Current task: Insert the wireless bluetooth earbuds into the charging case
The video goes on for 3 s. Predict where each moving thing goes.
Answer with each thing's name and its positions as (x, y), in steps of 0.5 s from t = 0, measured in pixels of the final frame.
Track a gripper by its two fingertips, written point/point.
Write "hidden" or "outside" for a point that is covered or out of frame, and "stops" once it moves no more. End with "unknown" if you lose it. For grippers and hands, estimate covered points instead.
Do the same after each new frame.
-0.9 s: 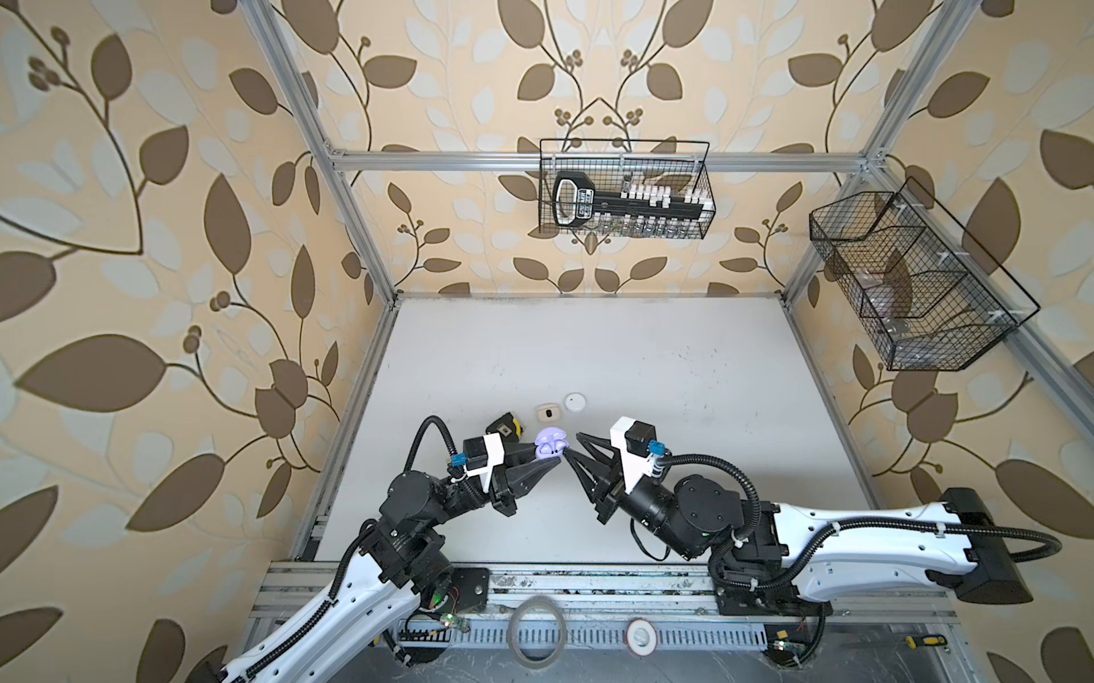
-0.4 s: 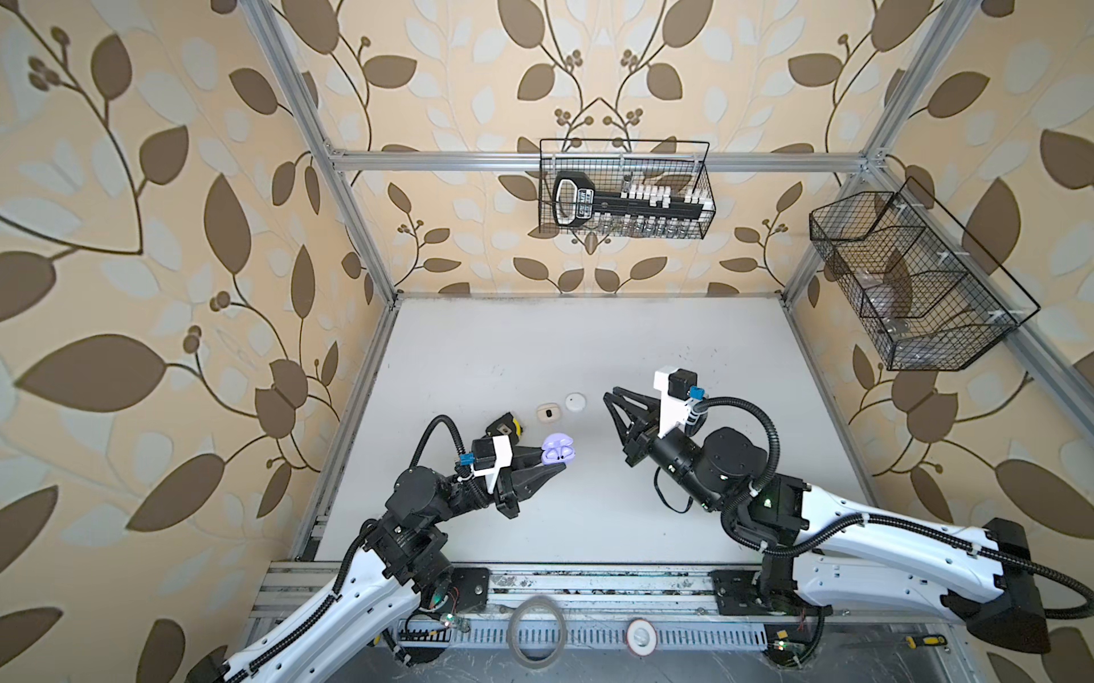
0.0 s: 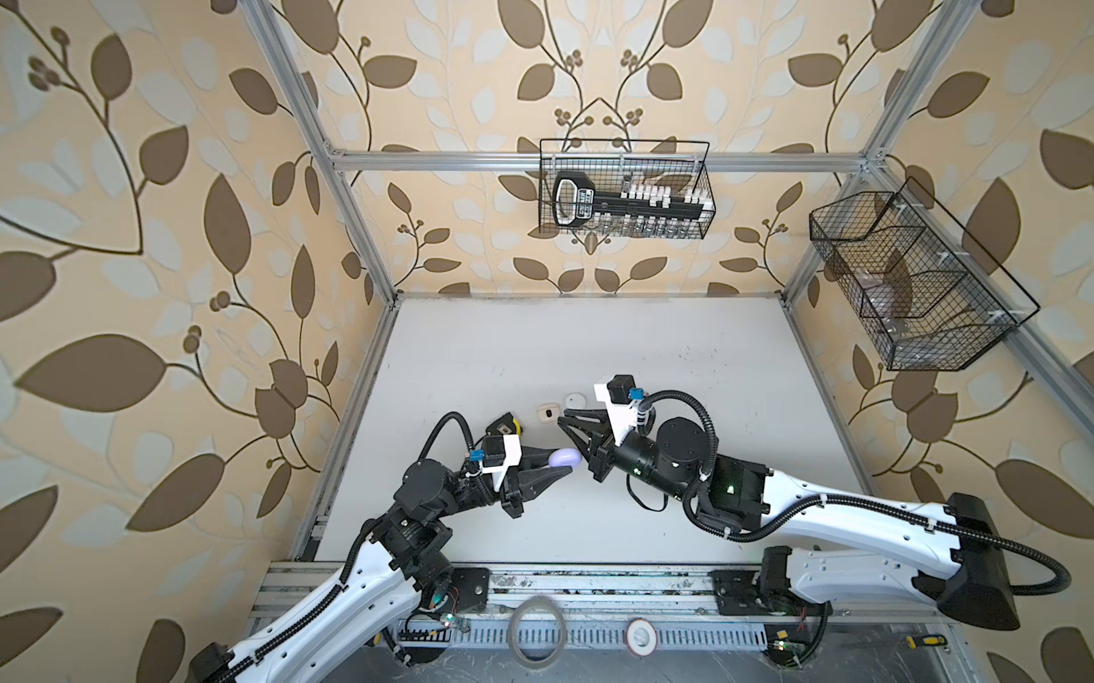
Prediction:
purple earbud charging case: (564, 458) (579, 444) (614, 408) stops
robot's left gripper: (568, 456)/(570, 464) (580, 442)/(583, 450) (616, 410)/(620, 411) (622, 413)/(632, 413) (563, 377)/(602, 379) (434, 398)/(475, 395) (423, 406)/(462, 400)
robot's right gripper: (558, 421)/(564, 415) (618, 397)/(632, 389) (757, 375)/(794, 398) (734, 398)/(778, 411) (721, 399)/(764, 404) (714, 399)/(757, 401) (713, 399)/(756, 400)

